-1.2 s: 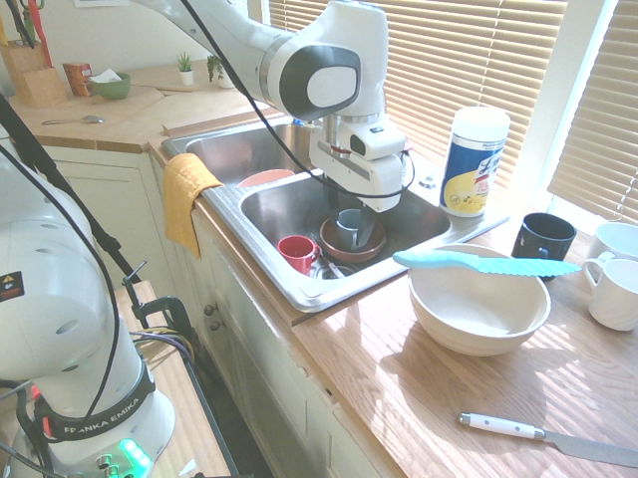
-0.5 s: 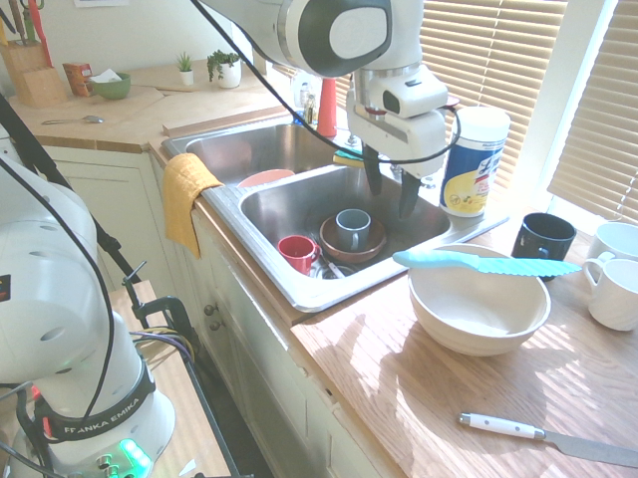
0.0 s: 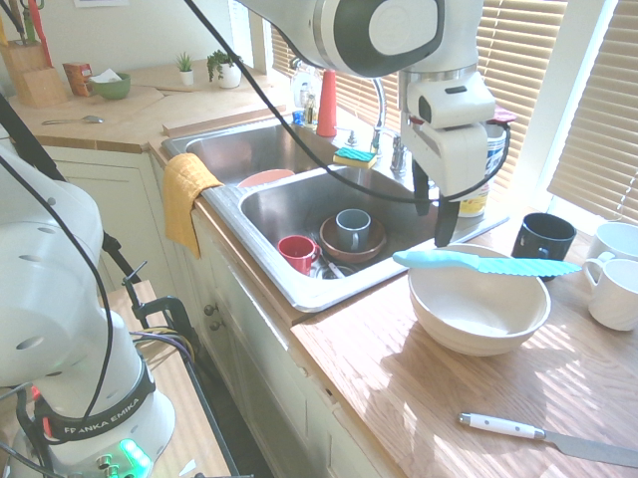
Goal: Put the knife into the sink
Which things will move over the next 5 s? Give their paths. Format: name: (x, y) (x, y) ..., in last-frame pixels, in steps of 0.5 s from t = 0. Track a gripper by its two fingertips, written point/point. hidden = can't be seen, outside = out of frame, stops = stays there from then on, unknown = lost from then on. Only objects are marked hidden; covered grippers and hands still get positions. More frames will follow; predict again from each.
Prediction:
light blue plastic knife: (485, 264) (485, 264) (485, 264) (485, 264) (485, 265) (486, 265) (489, 264) (487, 224) (452, 163) (385, 135) (356, 181)
gripper: (444, 238)/(424, 210) (456, 270)/(439, 237) (471, 283)/(454, 249) (473, 286)/(456, 253) (471, 284)/(459, 260) (468, 280)/(461, 267) (470, 277)/(466, 269) (482, 236)/(477, 229) (460, 180)/(454, 175) (374, 149)/(368, 146) (357, 195)/(351, 192)

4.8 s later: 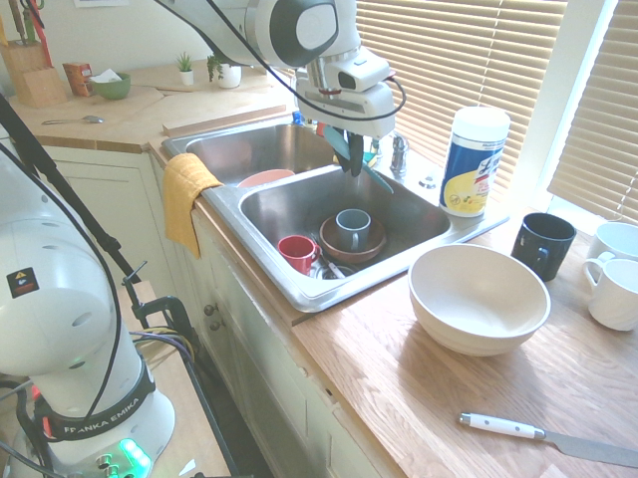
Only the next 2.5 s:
light blue plastic knife: (356, 158) (357, 214) (359, 235) (363, 248) (361, 263) hidden
gripper: (356, 173)/(350, 170) (357, 227)/(351, 224) (362, 238)/(356, 235) (366, 253)/(360, 251) (362, 270)/(356, 268) (369, 276)/(355, 268)

